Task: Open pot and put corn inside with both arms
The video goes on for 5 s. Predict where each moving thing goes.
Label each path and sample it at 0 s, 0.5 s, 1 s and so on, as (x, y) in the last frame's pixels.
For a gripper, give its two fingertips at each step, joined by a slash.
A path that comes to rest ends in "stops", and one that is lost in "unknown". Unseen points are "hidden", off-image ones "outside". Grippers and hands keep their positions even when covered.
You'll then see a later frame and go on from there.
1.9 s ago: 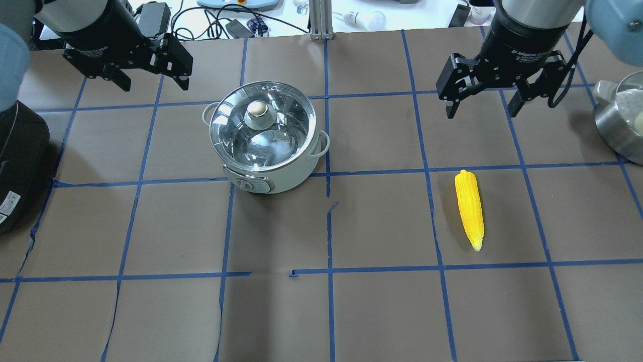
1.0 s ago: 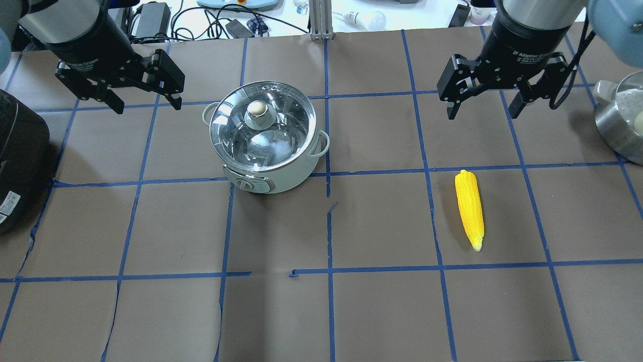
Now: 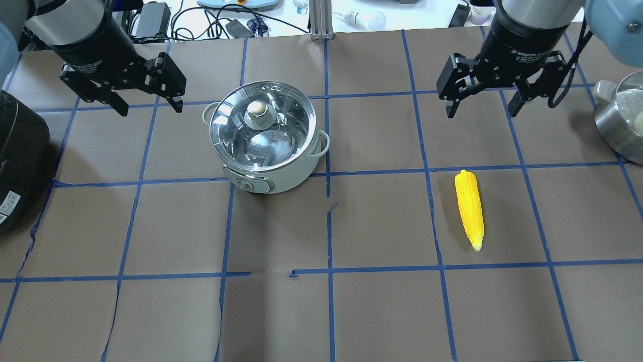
glass pot lid: (262, 126) (262, 126) (262, 126) (262, 126) (262, 126) (262, 126) (262, 126) (263, 126) (263, 120) (214, 98) (183, 117)
robot's left gripper: (128, 112)/(179, 108) (129, 112)/(180, 108) (128, 111)/(180, 107) (136, 110)/(187, 105) (203, 100)/(247, 95) (237, 109)/(275, 107) (242, 112)/(277, 109) (248, 113)/(273, 112) (249, 107)/(270, 105) (203, 83)/(226, 80) (122, 102)/(143, 99)
robot's right gripper: (450, 115)/(507, 114) (449, 114)/(506, 114) (450, 112)/(507, 111) (450, 111)/(506, 110) (450, 110)/(506, 109) (448, 101)/(504, 100) (447, 99)/(503, 99) (449, 100)/(504, 100) (467, 118)/(520, 120) (482, 151)/(529, 157) (472, 179)/(514, 179)

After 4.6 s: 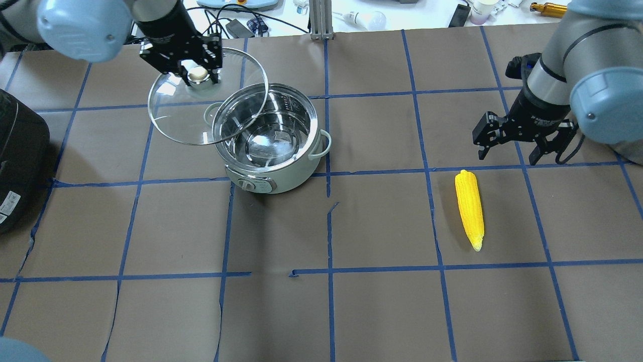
glass pot lid: (208, 96) (180, 120) (151, 145) (136, 159) (134, 163) stops
yellow corn cob: (469, 209) (469, 209) (469, 209) (471, 204) (475, 195) (470, 161) (392, 116) (313, 108) (277, 118) (266, 126) (269, 132)
robot's left gripper: (191, 83)/(215, 80) (116, 106)/(137, 104) (121, 136)/(140, 137) (118, 152)/(136, 151) (117, 154)/(135, 154) (117, 156)/(136, 155) (103, 144)/(138, 143) (113, 127)/(153, 122) (97, 130)/(143, 122) (89, 142)/(140, 132) (103, 137)/(156, 129)
robot's right gripper: (481, 156)/(528, 161) (470, 181)/(511, 181) (457, 195)/(495, 195) (454, 201)/(489, 201) (463, 195)/(479, 194) (459, 147)/(474, 147) (379, 96)/(395, 97) (310, 91)/(324, 93) (277, 102)/(291, 104) (261, 110)/(276, 111) (250, 106)/(287, 108)

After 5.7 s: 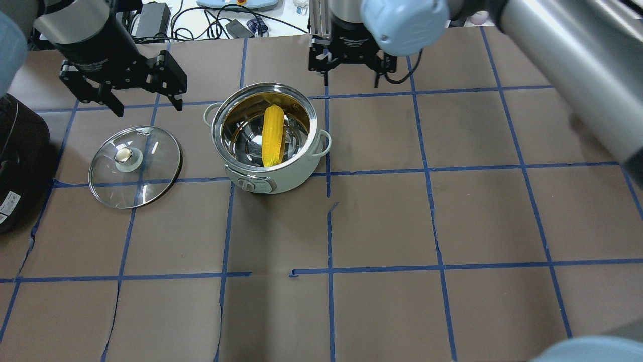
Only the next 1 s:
robot's left gripper: (123, 113)/(177, 107) (149, 103)/(201, 97) (147, 105)/(199, 100)
robot's right gripper: (328, 85)/(373, 86) (412, 118)/(462, 117) (426, 121)/(478, 120)

